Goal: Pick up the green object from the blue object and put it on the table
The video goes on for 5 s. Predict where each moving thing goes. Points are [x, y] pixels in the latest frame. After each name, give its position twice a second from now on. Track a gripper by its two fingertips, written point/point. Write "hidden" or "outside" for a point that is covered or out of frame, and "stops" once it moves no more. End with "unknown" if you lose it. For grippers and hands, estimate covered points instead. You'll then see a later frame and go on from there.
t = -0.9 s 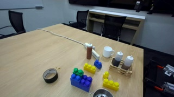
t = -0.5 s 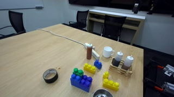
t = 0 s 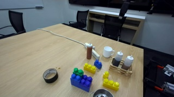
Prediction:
gripper: [119, 21]/[119, 23] [118, 20]/[117, 23] [106, 33]/[107, 39] [96, 40]/[96, 48] [96, 40]/[96, 48] [86, 51]/[85, 60] [80, 58]/[77, 67] [79, 62]/[76, 72] [79, 65]/[76, 75] [79, 68]/[77, 73] [78, 69]/[77, 72]

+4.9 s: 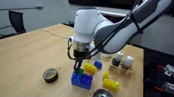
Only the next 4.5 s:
green toy block: [78, 72] [78, 69] [79, 65] [77, 64] [76, 62] [74, 61] [72, 65] stops
gripper: [78, 69]/[77, 72] [77, 66]/[76, 69] [79, 63]/[78, 66] [77, 54]/[76, 56] [76, 53]/[75, 55] [74, 59]/[73, 61] [72, 63]/[71, 65] [72, 60]/[70, 66] [70, 52]/[66, 59] [71, 52]/[68, 60]

